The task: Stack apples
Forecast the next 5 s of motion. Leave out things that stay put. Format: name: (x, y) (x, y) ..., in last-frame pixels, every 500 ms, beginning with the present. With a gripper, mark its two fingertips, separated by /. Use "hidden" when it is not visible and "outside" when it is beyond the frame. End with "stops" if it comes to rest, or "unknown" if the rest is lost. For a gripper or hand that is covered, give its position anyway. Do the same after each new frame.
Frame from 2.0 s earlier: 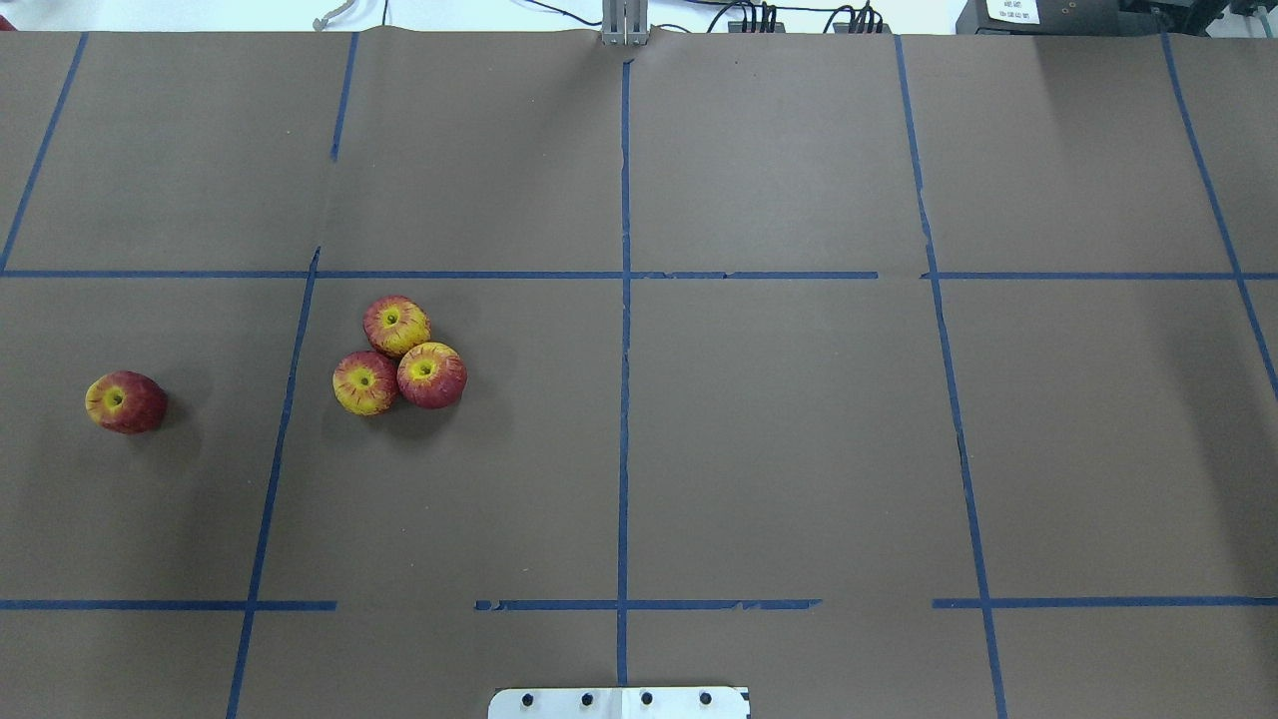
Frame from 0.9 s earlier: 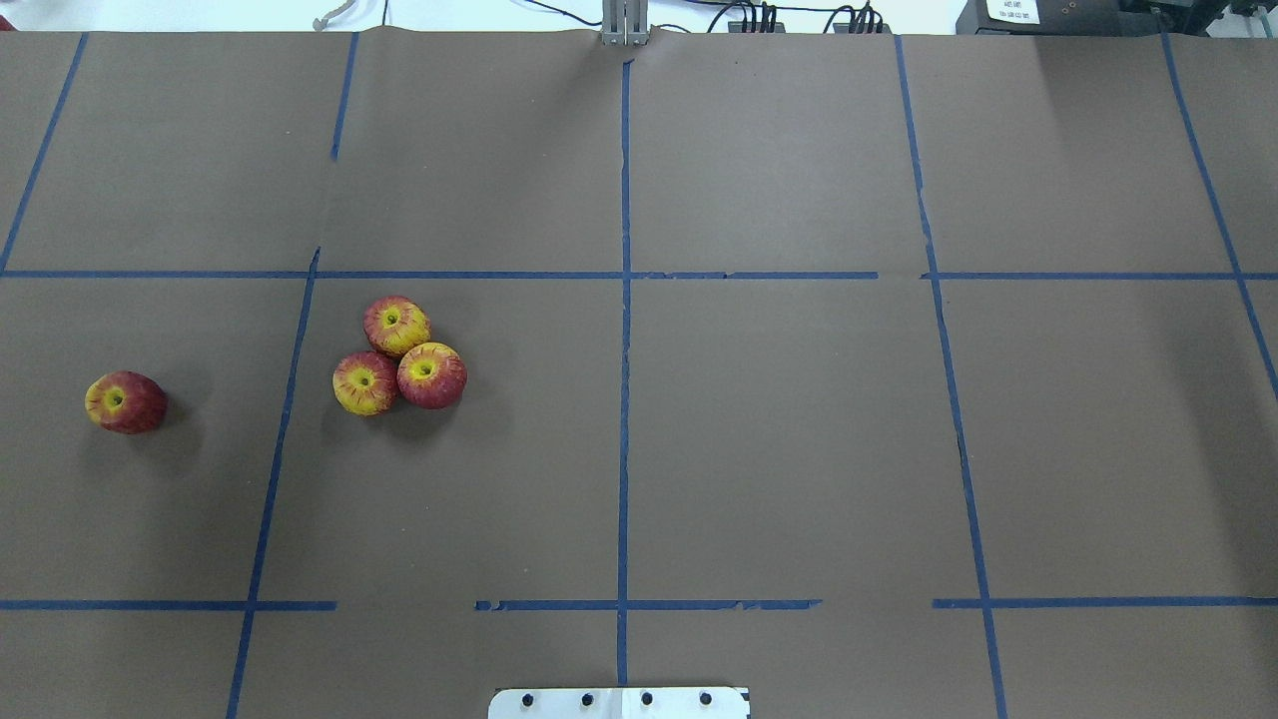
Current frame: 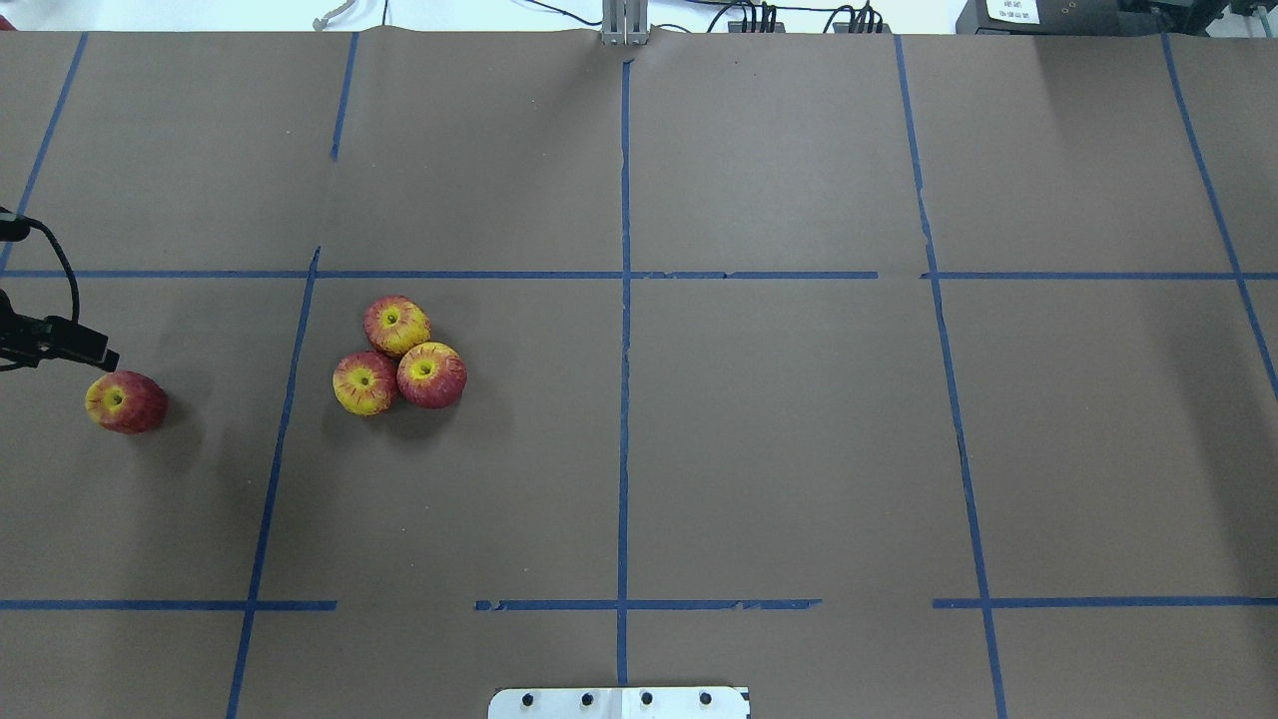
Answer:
red and yellow apple: (126, 401) (126, 401) (126, 401) (126, 401) (126, 401) (145, 385) (206, 346) (280, 328) (354, 343) (379, 347) (379, 347)
robot's left gripper: (37, 356)/(109, 361) (72, 382)/(146, 386) (87, 400)/(160, 405) (87, 400)/(160, 406) (96, 396)/(166, 402) (121, 382)/(178, 387) (211, 330)/(268, 326) (327, 337)/(385, 328) (351, 352)/(409, 342) stops

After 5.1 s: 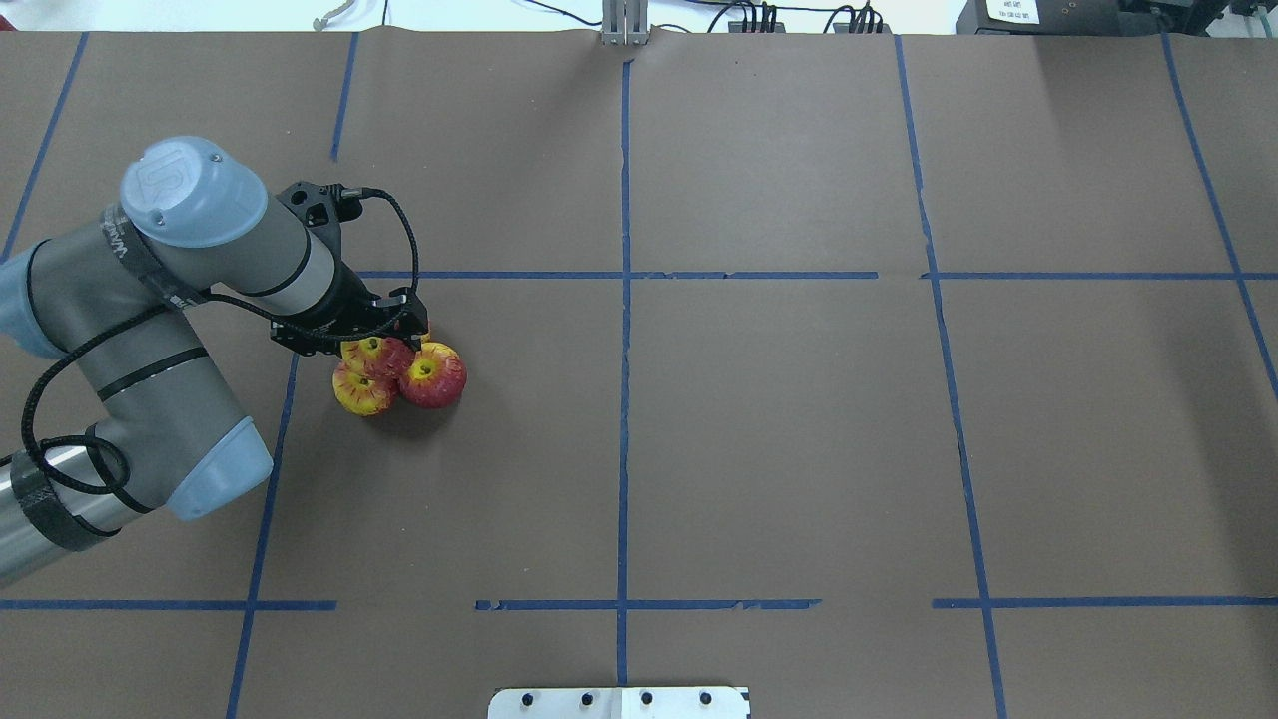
robot's left gripper: (354, 352)/(412, 343) (344, 350)/(418, 339) (294, 293)/(376, 279) (139, 232)/(227, 239) outside outside outside outside outside stops

